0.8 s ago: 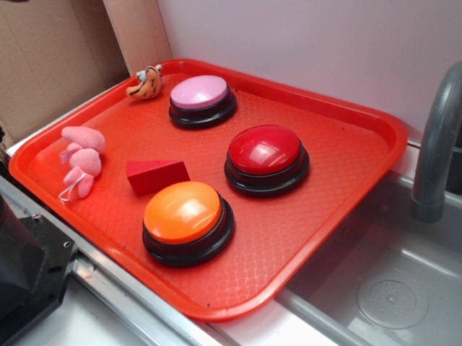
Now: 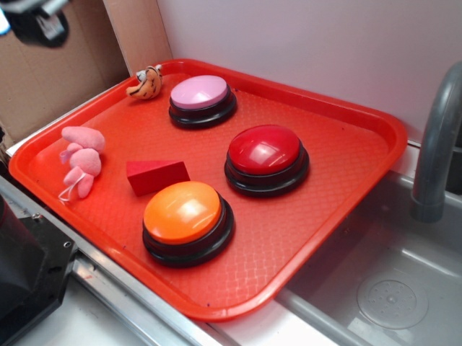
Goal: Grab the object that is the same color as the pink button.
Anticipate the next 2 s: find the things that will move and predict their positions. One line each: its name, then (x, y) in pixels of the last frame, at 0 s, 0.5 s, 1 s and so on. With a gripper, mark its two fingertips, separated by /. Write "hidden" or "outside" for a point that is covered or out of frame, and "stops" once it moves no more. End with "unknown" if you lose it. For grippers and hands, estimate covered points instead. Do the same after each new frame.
pink plush bunny: (82, 159) (82, 159) (82, 159) (82, 160) (70, 159)
robot's right gripper: (9, 34)/(54, 42) (32, 114)/(90, 116) (49, 150)/(104, 149) (66, 163)/(114, 159) (71, 158)/(102, 158)

